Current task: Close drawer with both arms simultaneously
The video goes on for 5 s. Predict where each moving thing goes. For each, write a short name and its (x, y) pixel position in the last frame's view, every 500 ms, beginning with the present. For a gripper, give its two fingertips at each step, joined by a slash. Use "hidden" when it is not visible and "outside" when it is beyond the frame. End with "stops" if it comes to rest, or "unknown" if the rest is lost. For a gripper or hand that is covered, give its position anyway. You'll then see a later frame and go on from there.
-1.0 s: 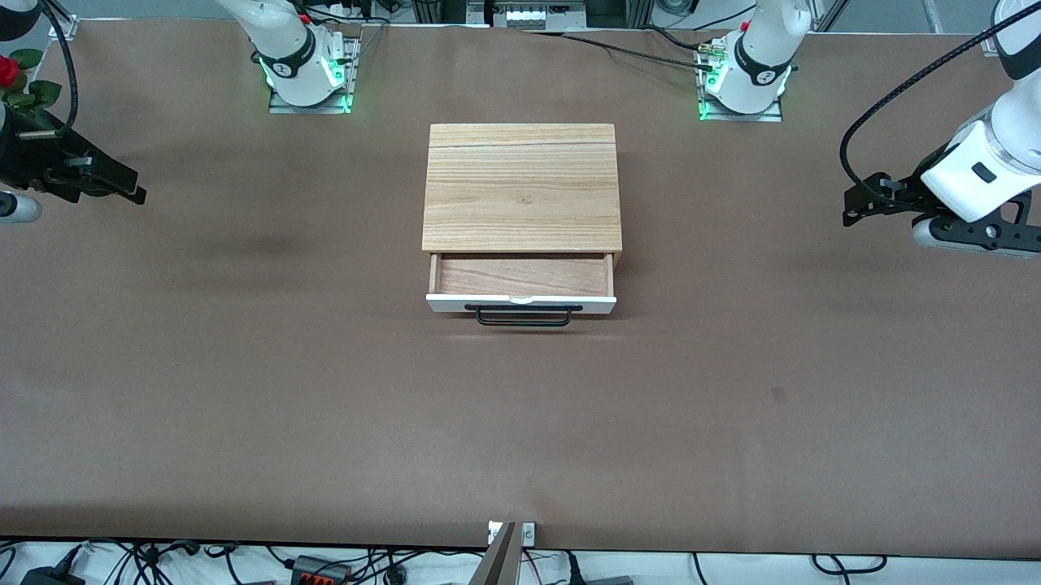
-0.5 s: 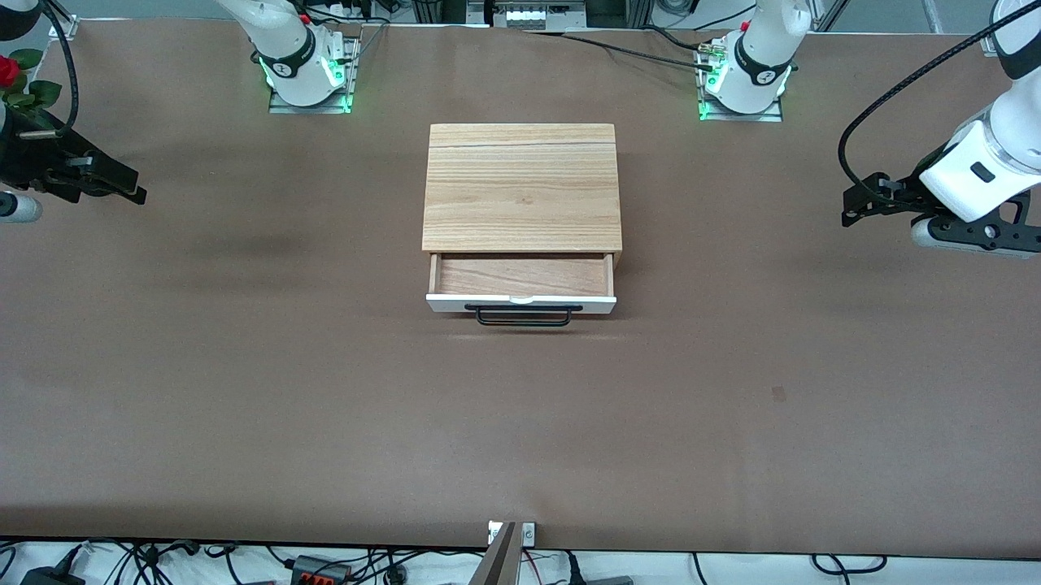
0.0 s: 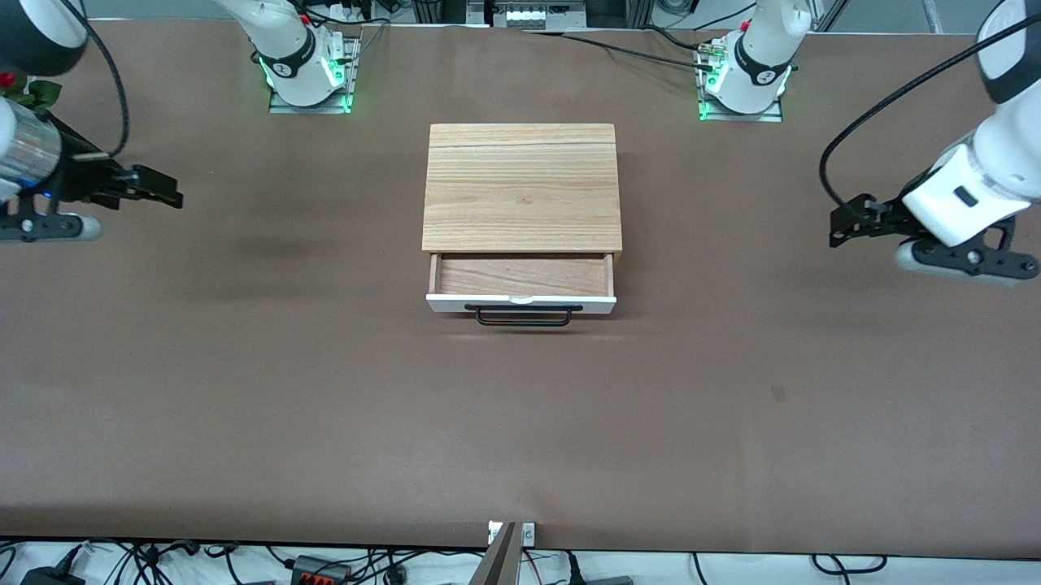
white-front wooden drawer with black handle: (522, 244) (522, 244) (522, 244) (522, 244) (522, 243) (522, 241) (522, 239) (522, 226) (522, 210) stops
robot's left gripper: (833, 242)/(897, 252) (729, 280)/(786, 297) (654, 325)/(705, 340) (631, 340)/(678, 352) (611, 334)/(658, 346) (593, 315)/(638, 325) (598, 308)/(642, 317) (596, 291)/(640, 300) (596, 270)/(639, 279) (596, 264)/(639, 273) (593, 272)/(636, 280)
robot's right gripper: (120, 203)/(178, 202) (227, 261)/(276, 255) (341, 321)/(385, 313) (411, 330)/(454, 319) (424, 328)/(464, 320) (426, 322)/(466, 314) (426, 320)/(466, 312) (429, 305)/(468, 296) (424, 282)/(462, 274) stops

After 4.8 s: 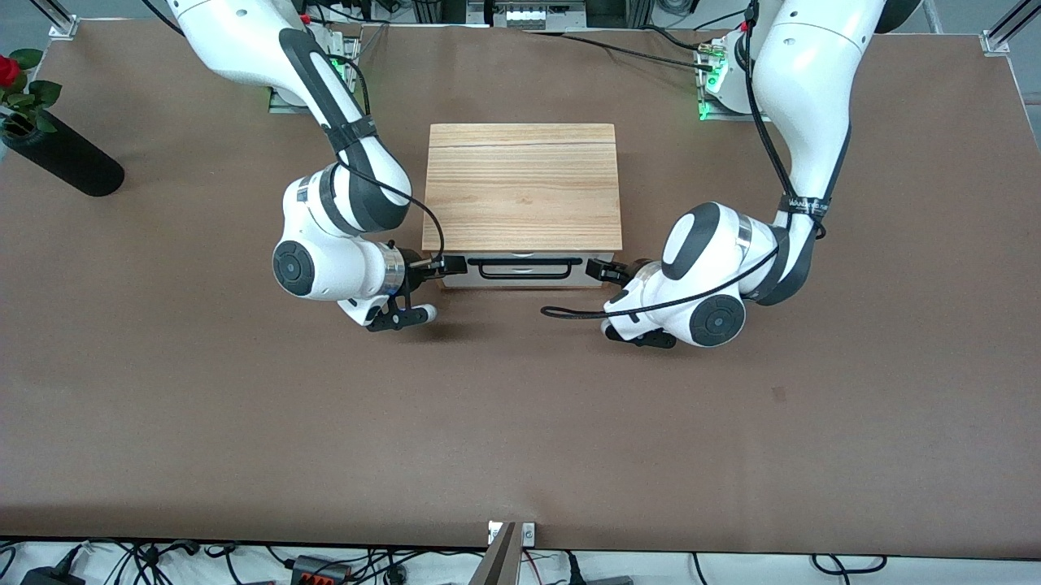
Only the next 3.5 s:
robot's left gripper: (594, 264)/(637, 273) (601, 293)/(645, 300) (664, 322)/(712, 327) (808, 316)/(863, 313) (853, 277)/(914, 273) (843, 243)/(906, 241) (821, 205)/(880, 201) unknown
robot's right gripper: (424, 276)/(462, 267) (424, 279)/(463, 270) (373, 308)/(417, 296) (212, 272)/(271, 263) (86, 212)/(153, 213) (109, 197)/(169, 196) (92, 193)/(152, 198) unknown

